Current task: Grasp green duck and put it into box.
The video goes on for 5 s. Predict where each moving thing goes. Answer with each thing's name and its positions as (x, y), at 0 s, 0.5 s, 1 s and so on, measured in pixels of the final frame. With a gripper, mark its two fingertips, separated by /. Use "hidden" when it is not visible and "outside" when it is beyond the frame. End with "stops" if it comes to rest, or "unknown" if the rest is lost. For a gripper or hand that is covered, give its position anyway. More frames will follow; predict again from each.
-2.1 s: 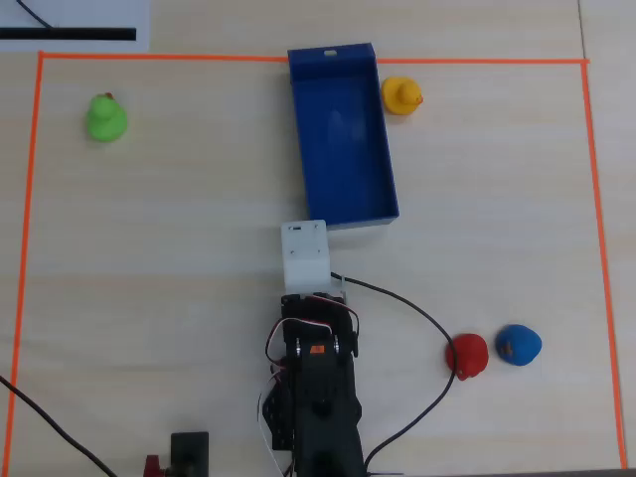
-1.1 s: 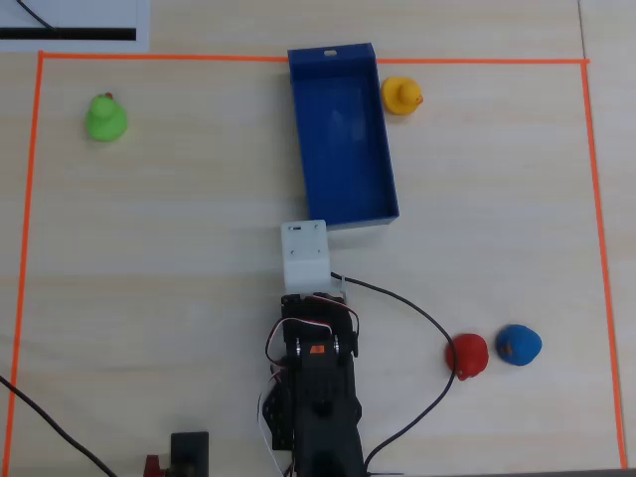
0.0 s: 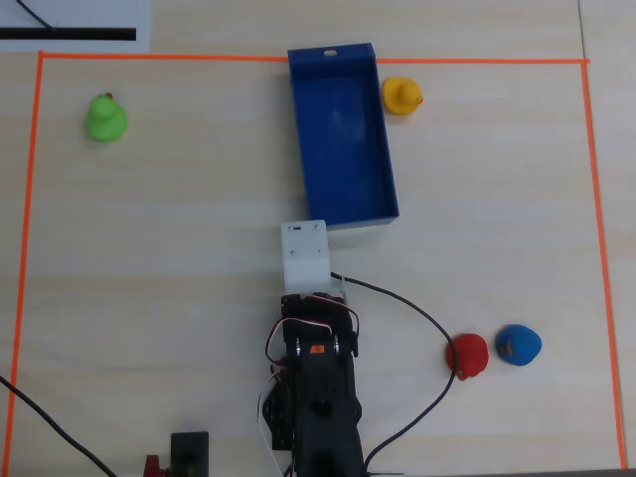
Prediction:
gripper: (312, 298)/(303, 298) (312, 298)/(300, 298) (311, 298)/(311, 298) (273, 230)/(273, 230) (145, 135)/(120, 147) (114, 99)/(48, 116) (116, 102)/(53, 118) (122, 107)/(64, 129) (132, 102)/(75, 123) (123, 100)/(103, 109) (137, 97)/(129, 100)

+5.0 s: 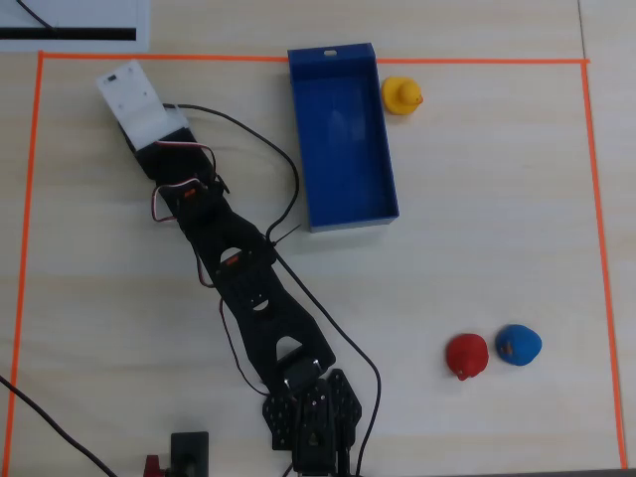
green duck: hidden (234, 70) (390, 92) (359, 117) (338, 139) (335, 140) (328, 138) (324, 141) stops
gripper: (137, 97)/(129, 100) (242, 62)/(233, 62) (405, 103)/(398, 99) (355, 126)/(349, 123) (338, 147)/(331, 145) (337, 142)/(331, 140) (347, 137)/(313, 129) (328, 57)/(304, 53) (283, 187)/(283, 187) (311, 254)/(311, 254) (310, 280)/(310, 280)

